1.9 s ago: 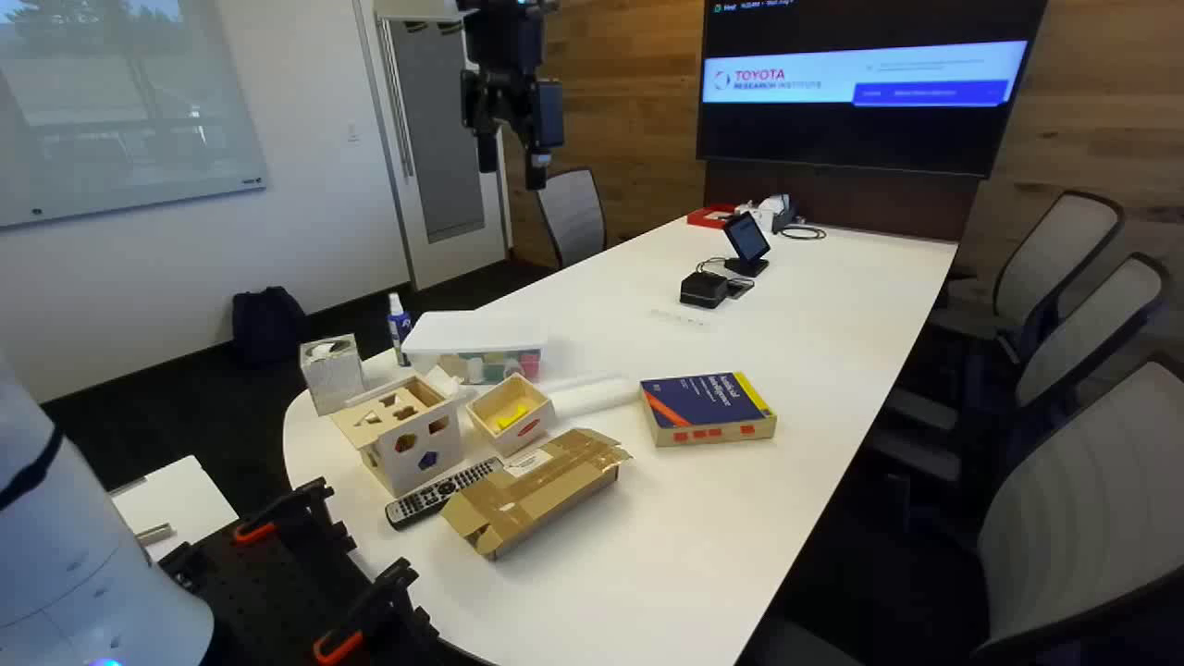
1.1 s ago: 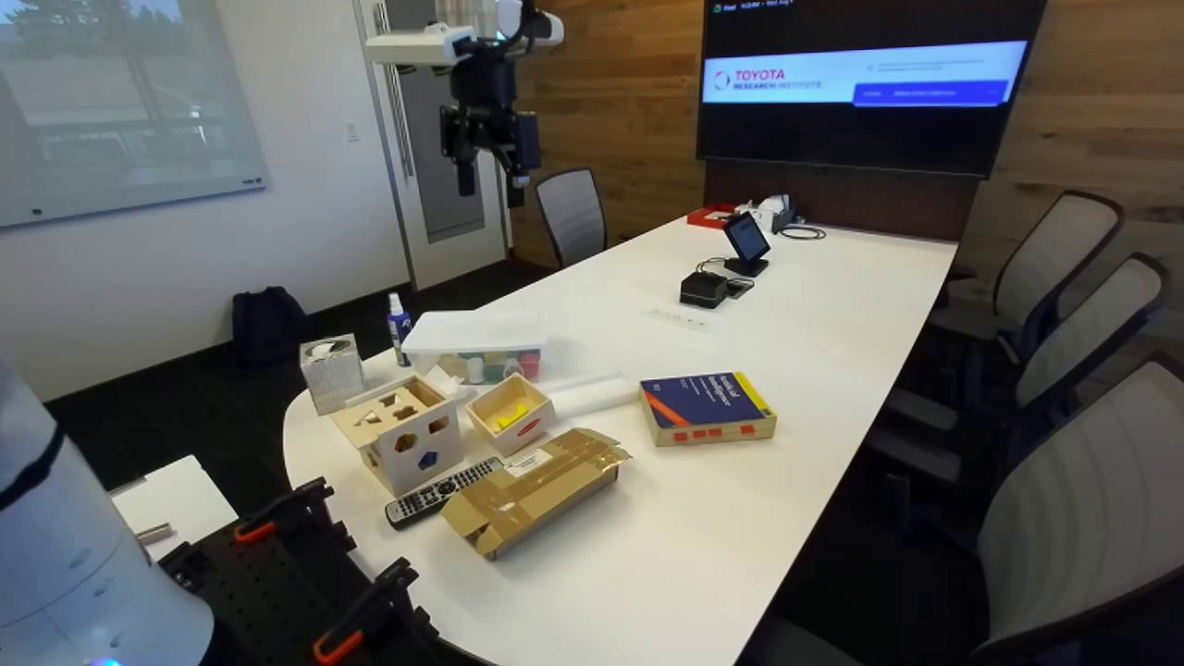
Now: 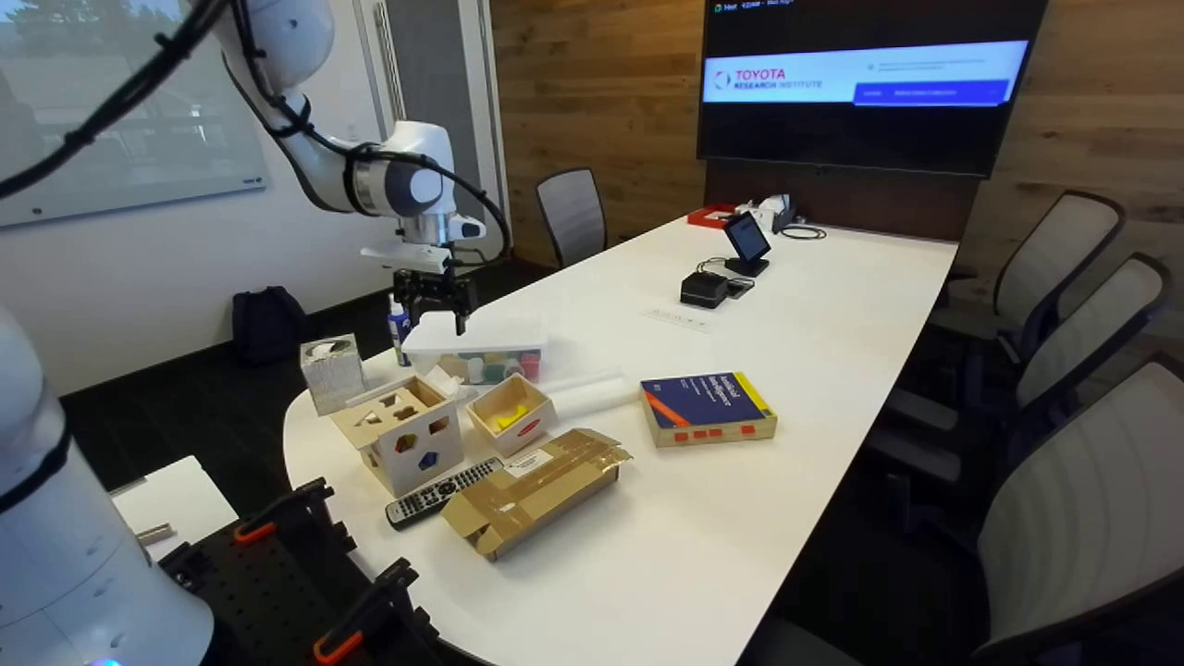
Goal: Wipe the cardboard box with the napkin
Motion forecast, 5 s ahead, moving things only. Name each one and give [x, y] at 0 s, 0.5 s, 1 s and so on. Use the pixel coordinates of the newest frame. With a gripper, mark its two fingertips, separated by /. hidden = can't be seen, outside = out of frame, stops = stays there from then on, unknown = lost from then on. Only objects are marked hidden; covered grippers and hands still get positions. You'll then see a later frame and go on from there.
white paper napkin: [444, 390] [444, 390] [444, 390] [444, 390] [444, 390] [448, 397] [451, 393] [454, 383] [460, 358] [488, 346] [534, 398]
gripper: [461, 332]/[418, 325] [448, 352]/[408, 346] [454, 366]/[416, 362] [456, 382]/[418, 378] [461, 405]/[424, 401] [460, 414]/[434, 410] [453, 408]/[449, 408] [451, 396]/[451, 396] [465, 350]/[464, 350] [497, 334]/[497, 333] [537, 380]/[537, 379]

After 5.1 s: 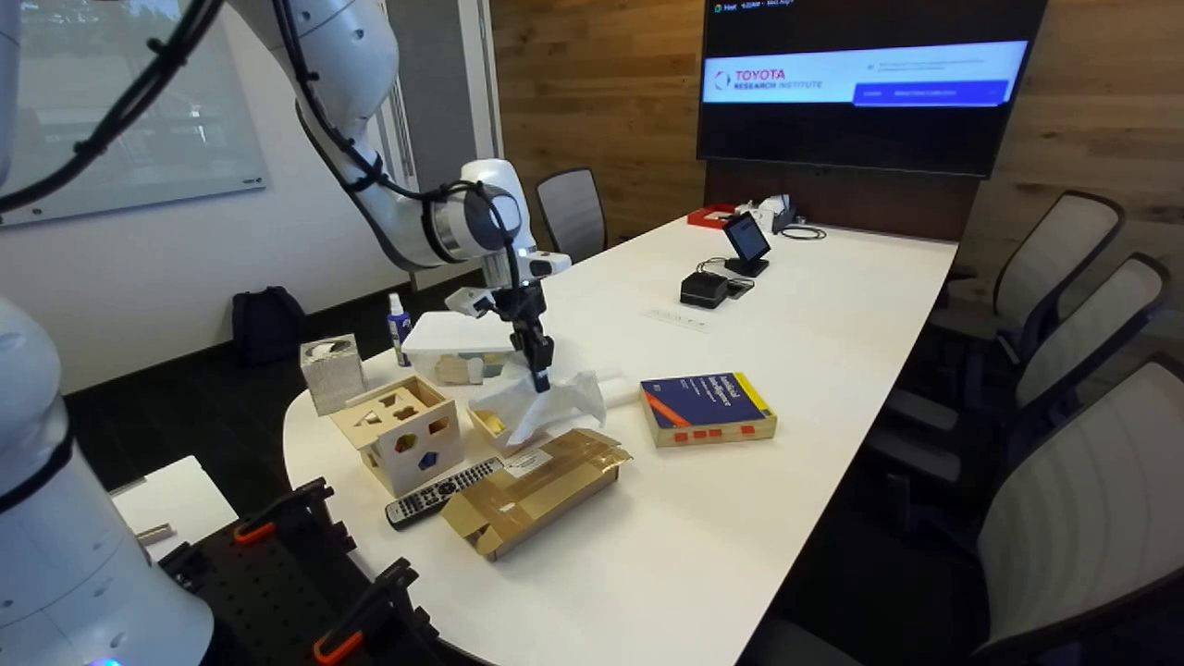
white paper napkin: [540, 405] [560, 445] [561, 460] [553, 462] [546, 464] [522, 472] [497, 474] [465, 481] [426, 496] [399, 508] [421, 505]
brown cardboard box: [535, 490] [533, 492] [527, 496] [519, 501] [511, 507] [484, 520] stops
gripper: [543, 388]/[542, 388] [572, 443]/[572, 443] [577, 461]/[577, 460] [574, 457]/[574, 457] [549, 470]/[549, 470] [524, 482]/[524, 482] [494, 485]/[493, 485] [448, 492]/[448, 492] [393, 506]/[393, 505] [368, 517]/[368, 517] [409, 521]/[409, 521]

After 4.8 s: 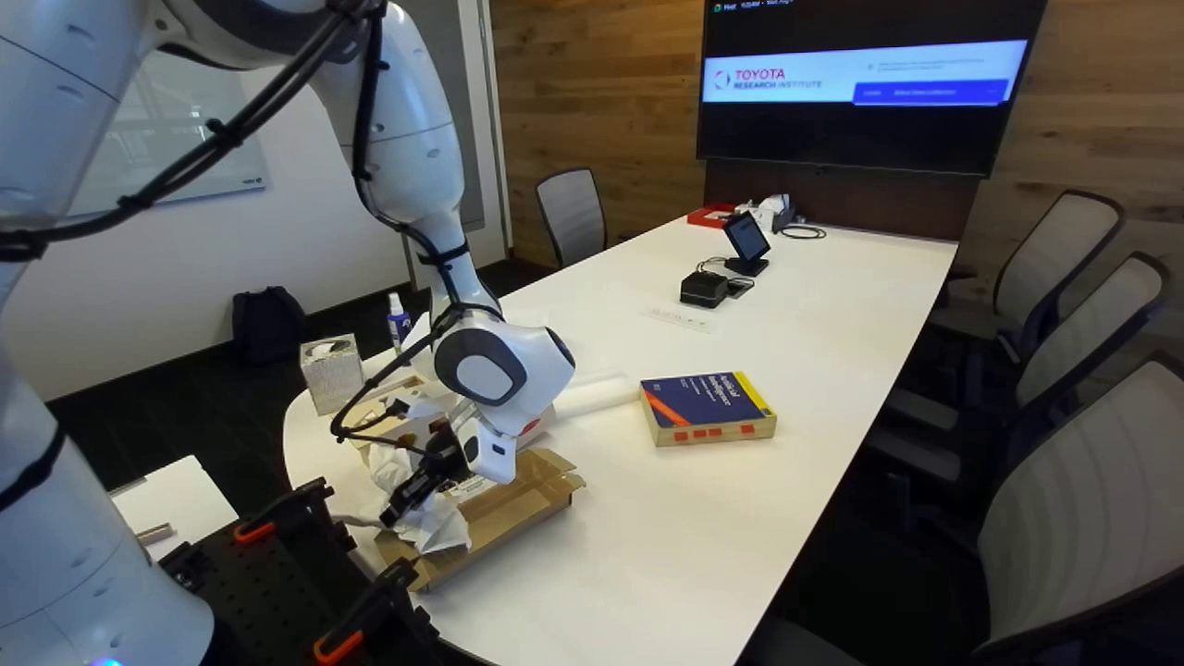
white paper napkin: [407, 507] [443, 503] [483, 492] [483, 480] [483, 469] [465, 468] [418, 487] [408, 498] [419, 508] [471, 505] [522, 490]
gripper: [388, 523]/[388, 523] [439, 512]/[439, 511] [490, 500]/[490, 500] [530, 480]/[531, 479] [512, 458]/[512, 458] [460, 484]/[460, 483] [412, 493]/[413, 492] [392, 511]/[393, 511] [406, 519]/[406, 518] [464, 510]/[464, 510] [530, 491]/[531, 491]

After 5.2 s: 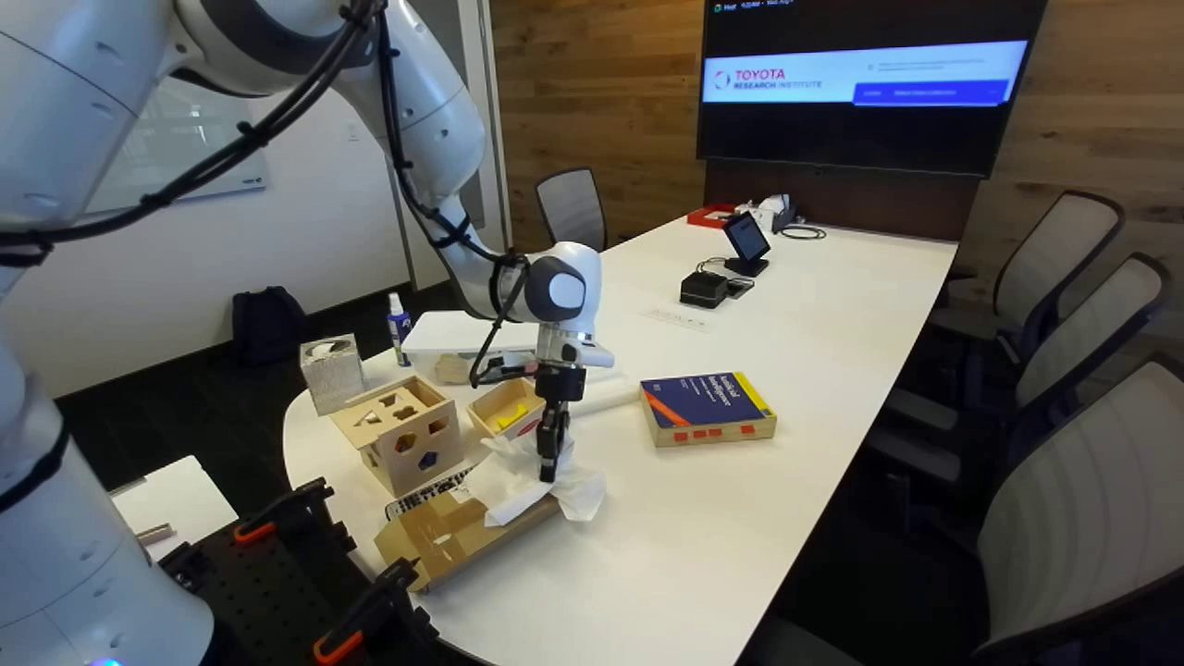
white paper napkin: [538, 483] [545, 439] [529, 370] [489, 344] [438, 339] [408, 346] [398, 352] [391, 356] [386, 364] [379, 377] [374, 382]
gripper: [548, 481]/[548, 481] [553, 435]/[553, 435] [534, 364]/[534, 364] [495, 334]/[494, 334] [447, 331]/[447, 331] [416, 335]/[416, 335] [400, 336]/[400, 336] [388, 342]/[387, 342] [380, 353]/[380, 353] [375, 369]/[375, 369] [371, 377]/[371, 377]

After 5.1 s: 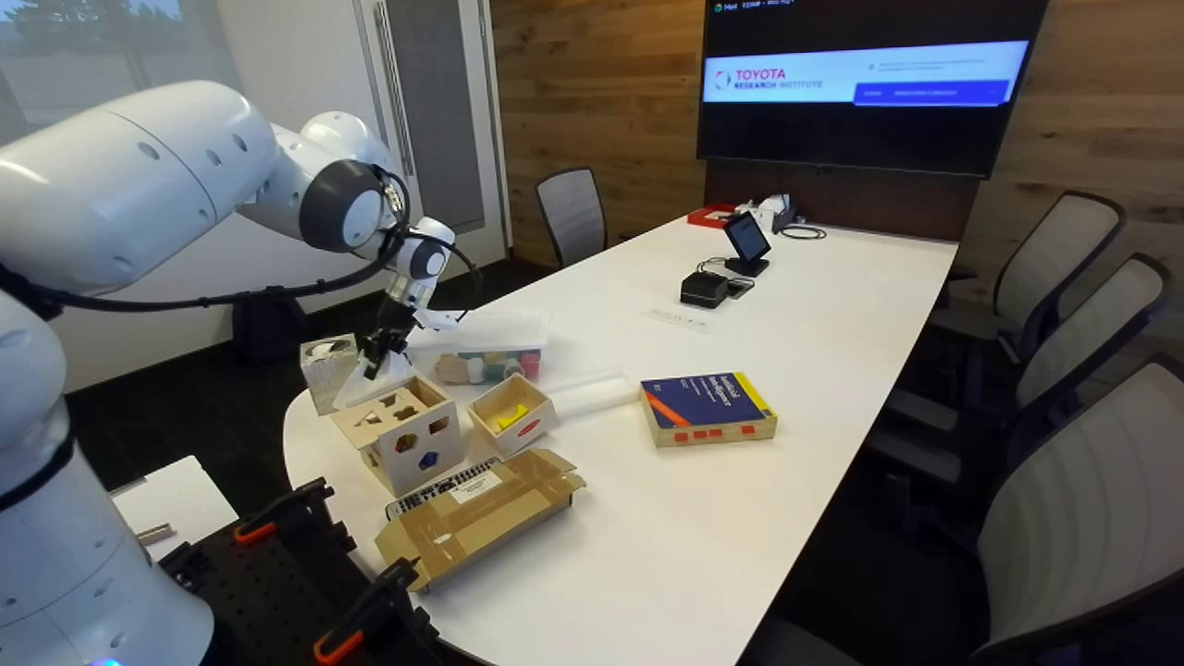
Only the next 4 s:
gripper: [371, 377]/[370, 377] [368, 380]/[366, 380] [385, 376]/[369, 373] [416, 358]/[391, 355] [467, 321]/[435, 323] [510, 292]/[474, 296] [541, 277]/[501, 280] [540, 285]/[502, 287] [520, 313]/[484, 312]

